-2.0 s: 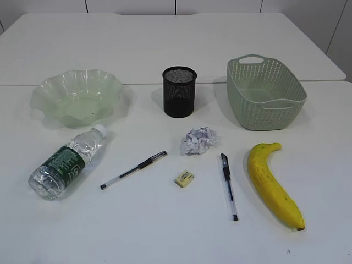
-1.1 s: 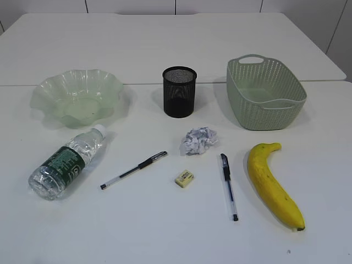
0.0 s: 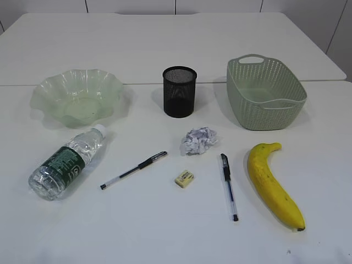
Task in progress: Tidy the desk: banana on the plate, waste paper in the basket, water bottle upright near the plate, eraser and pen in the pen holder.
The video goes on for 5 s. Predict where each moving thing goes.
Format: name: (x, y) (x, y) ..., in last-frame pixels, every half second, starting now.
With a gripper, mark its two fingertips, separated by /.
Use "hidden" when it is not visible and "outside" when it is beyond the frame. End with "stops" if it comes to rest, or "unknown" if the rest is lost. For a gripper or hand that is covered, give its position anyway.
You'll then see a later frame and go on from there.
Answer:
yellow banana: (272, 186) (272, 186) (272, 186) (272, 186) (272, 186) (272, 186) (272, 185) (273, 186) (272, 186) (271, 175) (279, 149)
robot's right gripper: outside outside (351, 99)/outside (293, 112)/(318, 119) (249, 138)/(272, 142) (248, 146)/(271, 151) (248, 148)/(270, 154) (250, 155)/(271, 160) (255, 158)/(268, 161) (239, 146)/(251, 151) (240, 104)/(254, 109)

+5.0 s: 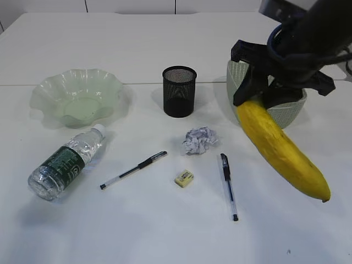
yellow banana: (280, 147) (229, 116) (202, 101) (177, 77) (176, 80) (170, 73) (163, 65) (161, 66) (159, 68) (156, 68) (150, 63)
robot's left gripper: outside outside outside (32, 102)/(63, 101) (122, 88)/(154, 90) (130, 73)/(163, 69) (144, 63)/(183, 48) (155, 70)/(190, 58) (156, 56)/(184, 45) (161, 53)/(179, 45) (161, 54)/(180, 48)
robot's right gripper: (240, 104)/(253, 108) (196, 58)/(210, 66) (172, 41)/(186, 51) (149, 12)/(163, 24) (145, 15)/(160, 26) (137, 4)/(152, 16) outside/(147, 10) outside/(142, 9) outside/(141, 12) outside/(141, 11) outside/(146, 14)

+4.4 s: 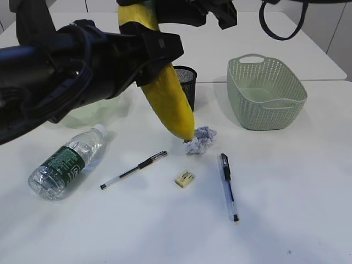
yellow banana: (157, 69) (152, 64) (146, 59) (116, 56) (64, 49) (35, 35) (41, 31) (54, 49) (68, 67) (73, 75) (74, 80)
robot's left gripper: (161, 53)/(179, 45) (161, 54)/(179, 47) (159, 46)/(178, 39) (122, 38)/(138, 30) (62, 34)/(77, 25) (21, 11)/outside (27, 19)/(32, 3) (55, 52)/(57, 37) (62, 65)/(64, 52) (67, 78)/(69, 66) (67, 80)/(70, 66)
robot's right gripper: outside/(141, 11) outside/(145, 14) outside/(150, 17) outside/(156, 14) (220, 55)/(255, 56) (289, 104)/(326, 92) (300, 103)/(338, 91) (315, 102)/outside stops

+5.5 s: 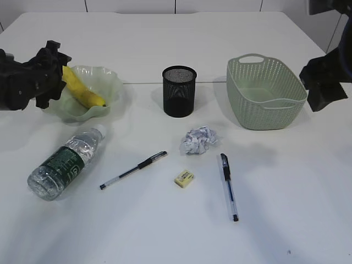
robot's left gripper: (67, 79)/(71, 58) (68, 61)/(75, 40) (46, 29)/(65, 14) outside/(29, 22) (6, 85)/(36, 89) outside/(19, 124) outside/(21, 130) outside/(12, 126) stops
robot's right gripper: (317, 104)/outside (318, 103)/outside (317, 102)/outside (316, 102)/outside (313, 102)/outside (288, 112)/(328, 100) (255, 128)/(291, 118) (204, 114)/(233, 107) (190, 132)/(217, 125) (191, 153)/(212, 146) (197, 151)/(206, 148)

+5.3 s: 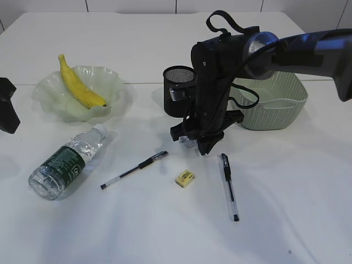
crumpled paper ball: (194, 139) (192, 122) (207, 95) (253, 54) (267, 48) (266, 94) (265, 101) stops
robot's left gripper: outside/(12, 126) outside/(12, 126) outside/(10, 129) outside/(8, 133) outside/(8, 132) outside/(9, 131) outside/(9, 128) outside/(8, 126) outside/(23, 130) (41, 121)/(72, 130) (62, 133)/(90, 140)
robot's right gripper: (203, 151)/(203, 151) (202, 150)/(202, 150) (212, 109)/(212, 109) (275, 71)/(275, 71) (277, 64)/(281, 64) (267, 66)/(290, 67) (282, 42)/(308, 44) (306, 75)/(335, 74) (338, 147)/outside (336, 145)/outside (336, 145)/outside

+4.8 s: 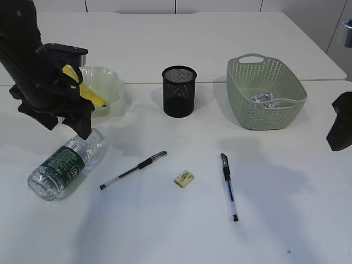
water bottle with green label: (67, 163) (67, 163) (66, 163) (66, 164) (64, 164) (63, 164) (52, 157) (41, 155) (59, 129) (74, 110) (74, 125)
robot's left gripper: (58, 126)/(87, 133) (68, 139)/(95, 146) (66, 150)/(92, 157) (69, 151)/(94, 158) (71, 154)/(90, 159) (72, 155)/(90, 161) (62, 141)/(81, 148) (45, 141)/(67, 146) (72, 94)/(92, 99) (75, 95)/(94, 97) (80, 105)/(98, 108)
robot's right gripper: (336, 145)/outside (336, 145)/outside (338, 148)/outside (341, 151)/outside (345, 151)/outside (345, 151)/outside (345, 151)/outside (344, 154)/outside stops

